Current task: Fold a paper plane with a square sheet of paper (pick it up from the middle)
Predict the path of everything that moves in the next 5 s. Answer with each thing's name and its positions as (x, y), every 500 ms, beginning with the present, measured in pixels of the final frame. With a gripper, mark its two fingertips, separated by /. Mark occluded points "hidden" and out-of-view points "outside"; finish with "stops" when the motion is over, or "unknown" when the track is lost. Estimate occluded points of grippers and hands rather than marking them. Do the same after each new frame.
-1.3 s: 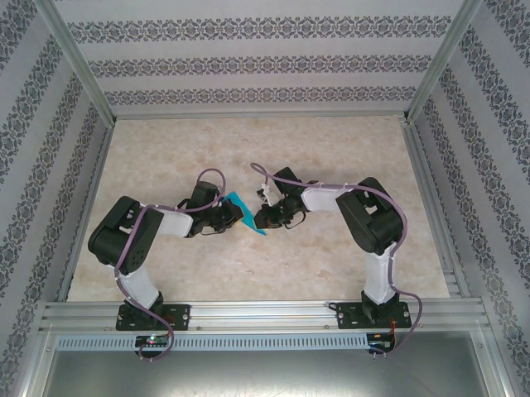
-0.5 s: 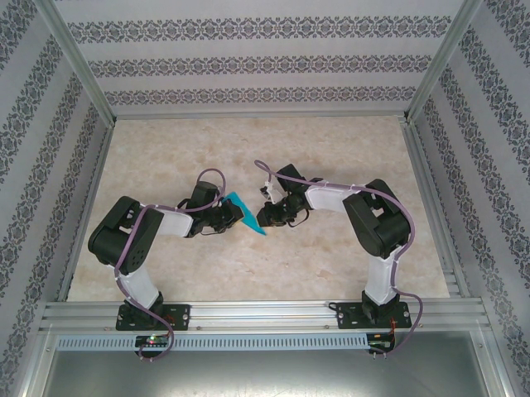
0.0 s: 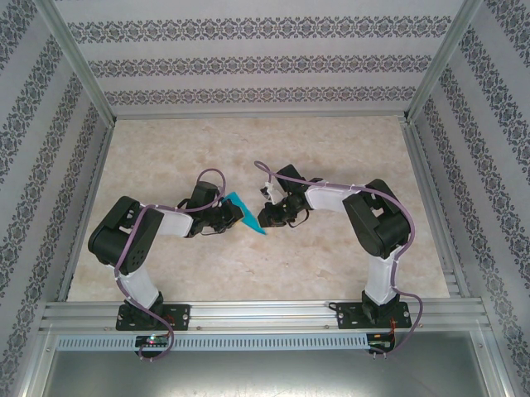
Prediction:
robot's right gripper: (260, 226)/(262, 226) (259, 230)/(260, 230) (257, 229)/(260, 229) (258, 232)/(262, 232) (259, 230)/(260, 230) (259, 234)/(259, 234) (260, 235)/(260, 235) (258, 228)/(262, 227) (249, 227)/(250, 227) (247, 231)/(248, 231) (248, 233)/(248, 233)

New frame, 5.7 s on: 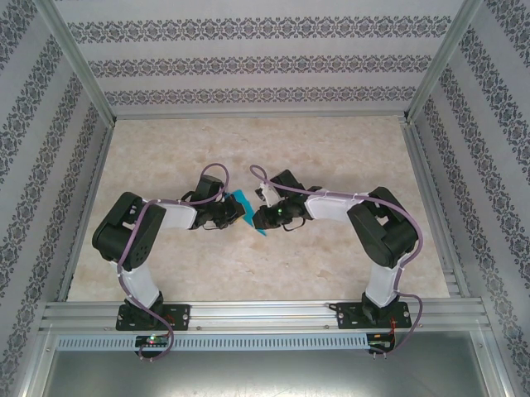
robot's left gripper: (244, 214)/(245, 213) (244, 213)/(245, 213) (244, 213)/(245, 213) (244, 213)/(245, 213) (244, 214)/(244, 213) (244, 214)/(245, 213) (245, 214)/(245, 213) (240, 203)/(244, 201) (236, 206)/(241, 204) (230, 203)/(233, 202) (213, 194)/(215, 193)
robot's right gripper: (254, 226)/(255, 226) (254, 232)/(255, 232) (256, 226)/(257, 226) (257, 225)/(257, 225) (263, 233)/(263, 233) (267, 233)/(267, 233) (255, 225)/(255, 225) stops

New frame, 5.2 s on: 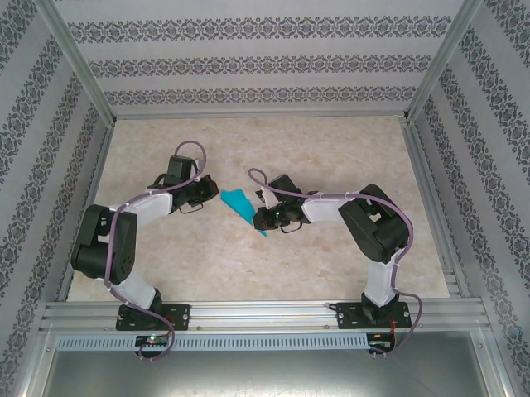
robot's left gripper: (217, 191)/(217, 190) (251, 214)/(252, 213) (245, 213)/(245, 212) (220, 195)/(221, 194) (221, 188)/(222, 188) (242, 210)/(242, 210) (243, 209)/(244, 209) (243, 209)/(244, 209) (243, 209)/(243, 209) (244, 209)/(244, 209) (236, 202)/(243, 199)
robot's right gripper: (255, 226)/(255, 226) (255, 226)/(255, 226) (256, 227)/(256, 227) (257, 228)/(257, 228) (258, 230)/(258, 230) (258, 231)/(258, 231) (248, 217)/(248, 217) (247, 219)/(247, 219) (256, 230)/(256, 230) (269, 243)/(269, 243) (276, 215)/(288, 214)

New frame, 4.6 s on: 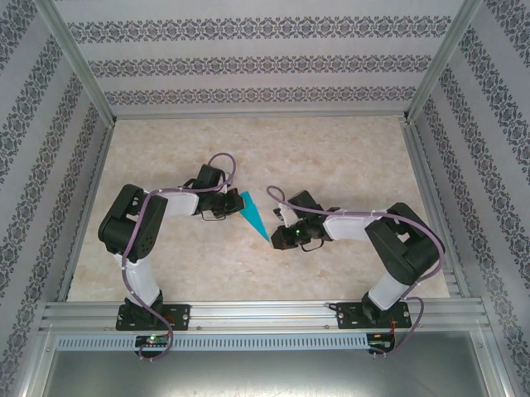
robot's left gripper: (243, 207)/(243, 207) (233, 198)/(244, 195) (234, 199)/(259, 198) (234, 206)/(254, 207) (233, 209)/(248, 209) (235, 210)/(253, 209) (238, 207)/(256, 205) (237, 208)/(255, 206) (240, 205)/(256, 203) (241, 206)/(251, 205) (242, 206)/(245, 206)
robot's right gripper: (273, 245)/(273, 245) (280, 202)/(295, 203) (296, 205)/(319, 211) (300, 203)/(322, 210) (299, 206)/(319, 213) (298, 208)/(318, 214) stops

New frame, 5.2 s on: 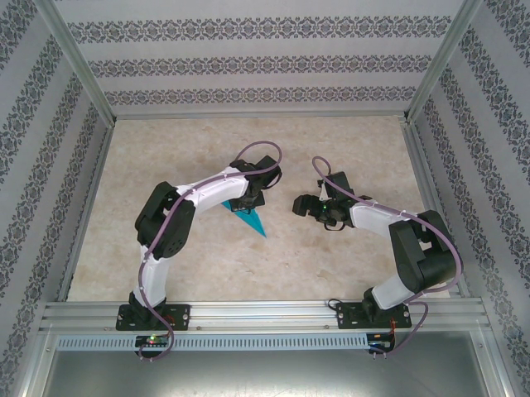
turquoise folded paper plane: (245, 212) (243, 210) (244, 207) (245, 211) (236, 220) (237, 221) (253, 218) (268, 208) stops
robot's left gripper: (242, 205)/(244, 205) (239, 197)/(240, 197) (239, 184)/(240, 184) (232, 204)/(233, 203) (217, 217)/(217, 216) (215, 220)/(216, 218) (209, 216)/(222, 206) (217, 224)/(237, 210) (230, 218)/(248, 205) (242, 215)/(252, 208) (248, 212)/(253, 208)
robot's right gripper: (296, 208)/(316, 215) (296, 208)/(315, 215) (295, 193)/(315, 199) (277, 192)/(296, 198) (243, 206)/(255, 207) (231, 212)/(245, 212) (253, 204)/(255, 204) (266, 195)/(270, 194) (265, 200)/(276, 198) (270, 211)/(280, 209) (267, 212)/(278, 210)

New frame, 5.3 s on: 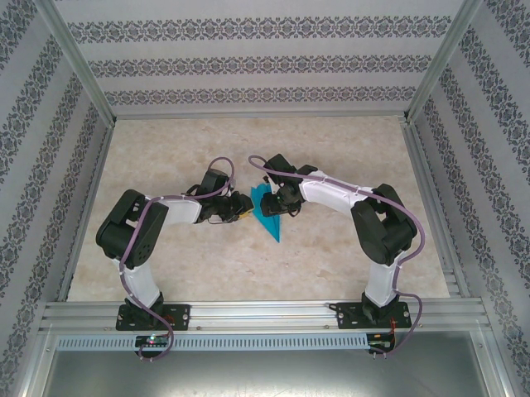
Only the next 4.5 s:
turquoise folded paper plane: (267, 209) (267, 209) (267, 209) (268, 209) (268, 209) (268, 209) (268, 209) (270, 209) (281, 187) (287, 166)
robot's left gripper: (250, 211)/(254, 208) (253, 208)/(255, 207) (255, 208)/(256, 207) (255, 208)/(256, 207) (255, 209)/(256, 208) (255, 209)/(256, 208) (255, 210)/(256, 209) (253, 211)/(256, 209) (221, 207)/(240, 194) (208, 213)/(232, 200)
robot's right gripper: (267, 212)/(279, 210) (266, 221)/(277, 219) (264, 223)/(276, 220) (270, 221)/(277, 219) (270, 218)/(277, 217) (269, 219)/(275, 218) (269, 216)/(275, 214) (273, 217)/(274, 217) (283, 194)/(284, 194) (289, 173)/(291, 173)

